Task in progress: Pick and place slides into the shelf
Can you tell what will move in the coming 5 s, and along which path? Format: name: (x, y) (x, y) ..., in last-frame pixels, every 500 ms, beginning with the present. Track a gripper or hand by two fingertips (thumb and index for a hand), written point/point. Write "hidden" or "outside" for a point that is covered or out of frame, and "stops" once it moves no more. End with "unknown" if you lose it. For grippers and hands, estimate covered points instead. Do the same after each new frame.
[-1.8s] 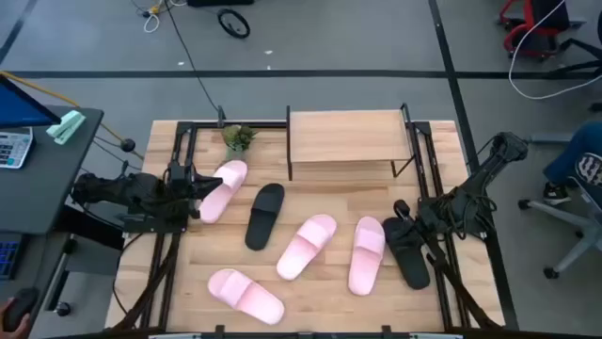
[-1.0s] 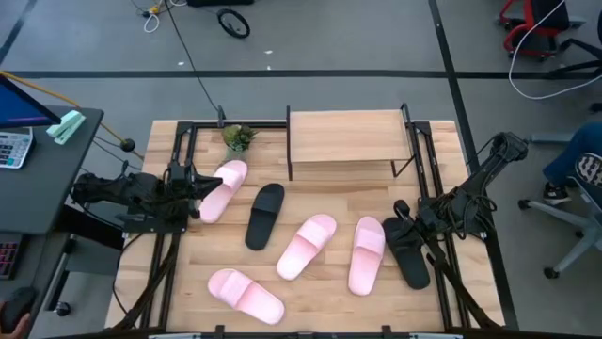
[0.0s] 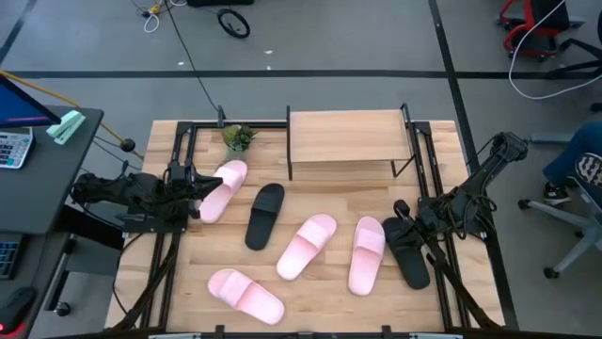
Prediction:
robot's left gripper: (222, 180)/(222, 181) (222, 180)/(222, 181) (222, 180)/(222, 181) (222, 180)/(222, 181) (221, 177)/(221, 180) (221, 174)/(223, 183) (221, 161)/(224, 171) (228, 154)/(232, 163) (215, 174)/(218, 184) (223, 176)/(226, 187) (222, 167)/(224, 172)
robot's right gripper: (390, 246)/(390, 245) (390, 246)/(390, 245) (390, 246)/(390, 245) (389, 247)/(389, 246) (389, 247)/(388, 246) (395, 242)/(395, 241) (409, 257)/(408, 256) (371, 210)/(371, 207) (342, 196)/(342, 192) stops

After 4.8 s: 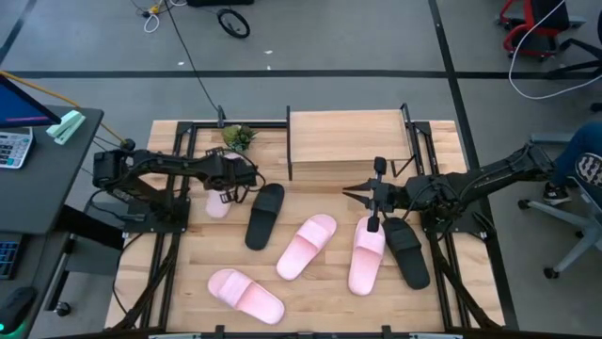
pink slide: (224, 185) (232, 197) (249, 194) (288, 154) (305, 134) (304, 130) (302, 126) stops
robot's left gripper: (224, 167)/(226, 176) (221, 178)/(221, 179) (248, 185)/(248, 185) (284, 125)/(284, 126) (312, 115)/(312, 115) (313, 102)/(314, 103) (299, 111)/(299, 112) (298, 106)/(304, 113) (298, 104)/(307, 112) (305, 108)/(308, 114) (301, 111)/(301, 120)

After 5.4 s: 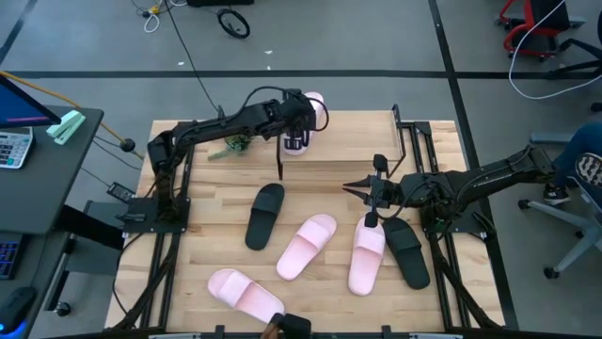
hand on the left: (277, 330)/(272, 324) (268, 316)/(262, 312) (267, 318)/(262, 313) outside outside outside outside outside outside outside outside
robot's left gripper: (303, 109)/(303, 122) (296, 100)/(297, 111) (297, 102)/(298, 111) (298, 108)/(298, 108) (297, 111)/(297, 112) (285, 115)/(286, 116) (286, 113)/(290, 122) (300, 141)/(303, 153) (262, 182)/(267, 194) (224, 158)/(230, 170) (211, 147)/(217, 159)
robot's right gripper: (342, 188)/(343, 185) (342, 188)/(343, 185) (342, 188)/(343, 185) (342, 189)/(343, 185) (343, 189)/(343, 185) (343, 189)/(343, 185) (343, 189)/(343, 185) (342, 190)/(343, 186) (337, 206)/(337, 202) (316, 225)/(315, 214) (342, 267)/(343, 257)

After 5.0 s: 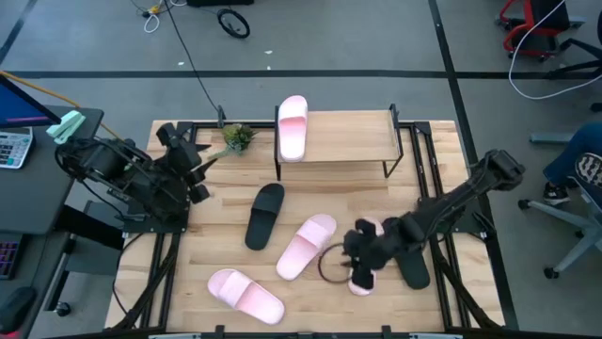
pink slide: (367, 255) (367, 255) (367, 250) (367, 249) (367, 249) (370, 244) (369, 239) (338, 237) (327, 169) (328, 135) (323, 134)
robot's right gripper: (342, 267)/(343, 257) (357, 260)/(358, 250) (361, 249)/(361, 240) (360, 247)/(360, 238) (365, 240)/(366, 232) (365, 233)/(366, 225) (366, 226)/(366, 224) (339, 221)/(339, 221) (329, 154)/(329, 154) (330, 121)/(330, 121) (322, 120)/(322, 120)

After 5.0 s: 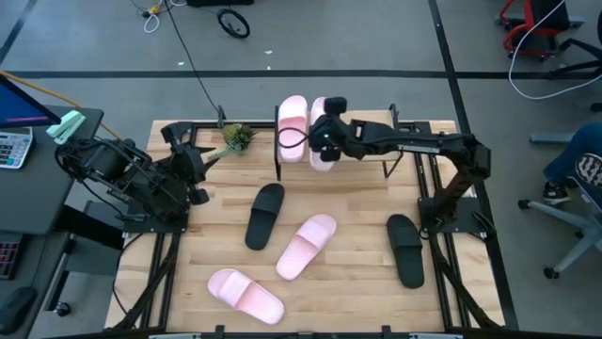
robot's left gripper: (216, 149)/(219, 158) (215, 149)/(219, 158) (215, 149)/(219, 158) (215, 149)/(219, 158) (215, 149)/(219, 158) (214, 149)/(218, 158) (214, 150)/(218, 157) (218, 168)/(222, 176) (257, 213)/(259, 219) (301, 232)/(299, 238) (312, 229)/(309, 239)
robot's right gripper: (322, 120)/(322, 120) (315, 121)/(315, 121) (316, 115)/(316, 115) (316, 112)/(316, 112) (313, 110)/(313, 108) (313, 113)/(313, 109) (319, 133)/(319, 130) (311, 200)/(312, 195) (323, 223)/(324, 218) (341, 202)/(342, 198) (348, 204)/(349, 200)

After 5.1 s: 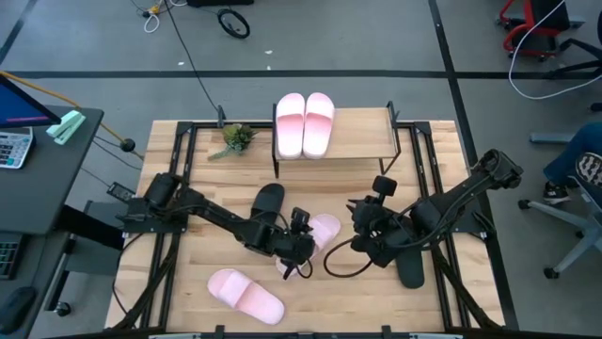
pink slide: (309, 244) (308, 240) (309, 232) (326, 219) (338, 154) (352, 127) (357, 122) (351, 121) (348, 124) stops
robot's left gripper: (314, 228)/(311, 238) (315, 222)/(313, 228) (313, 215)/(313, 216) (327, 201)/(327, 202) (335, 125)/(335, 125) (346, 104)/(346, 105) (347, 104)/(348, 104) (343, 105)/(346, 108) (338, 103)/(343, 107) (340, 104)/(347, 110) (338, 106)/(345, 113)
robot's right gripper: (348, 204)/(350, 199) (348, 204)/(350, 199) (348, 203)/(350, 199) (348, 203)/(350, 199) (368, 217)/(370, 213) (371, 223)/(373, 219) (372, 226)/(374, 222) (368, 232)/(370, 228) (366, 239)/(368, 234) stops

